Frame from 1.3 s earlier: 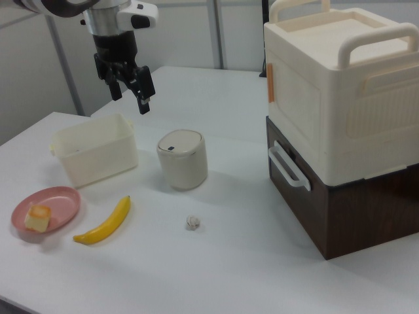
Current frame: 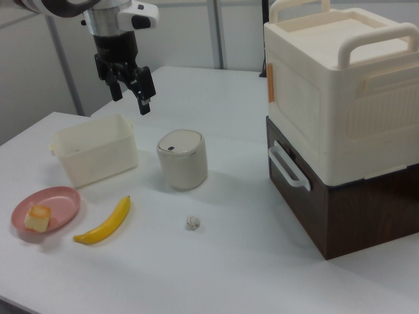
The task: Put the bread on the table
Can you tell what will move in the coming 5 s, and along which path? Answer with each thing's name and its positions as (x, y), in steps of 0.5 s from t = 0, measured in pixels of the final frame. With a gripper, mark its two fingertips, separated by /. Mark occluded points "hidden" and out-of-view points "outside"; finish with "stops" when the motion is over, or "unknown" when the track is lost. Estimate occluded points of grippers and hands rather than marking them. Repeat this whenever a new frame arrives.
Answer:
piece of bread: (38, 218) (38, 218) (38, 218) (38, 218) (38, 218) (38, 218) (38, 218) (38, 218) (38, 218) (38, 217) (49, 205)
gripper: (147, 112)/(122, 100) (149, 113)/(124, 102) (149, 113)/(124, 102) (149, 113)/(124, 102) (149, 112)/(123, 103) (122, 127)/(94, 124) (86, 159)/(57, 162) (48, 184)/(15, 193) (42, 205)/(8, 215) (51, 221)/(20, 232) (41, 228)/(36, 230)

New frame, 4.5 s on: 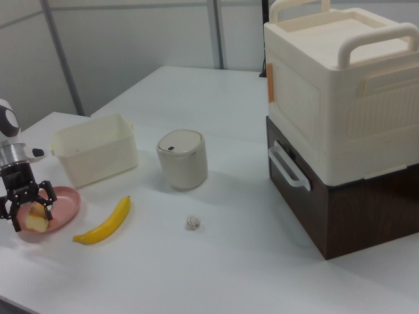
piece of bread: (38, 218) (49, 206) (67, 199) (102, 202) (134, 206) (137, 220) (140, 233) (143, 246) stops
gripper: (51, 221)/(20, 232) (42, 228)/(35, 230) (68, 199)/(63, 200) (99, 203)/(95, 204) (130, 217)/(125, 217) (140, 214)/(119, 214) (151, 191)/(125, 192) (148, 138)/(122, 133) (131, 106)/(104, 94) (140, 111)/(116, 98) (157, 105)/(130, 93)

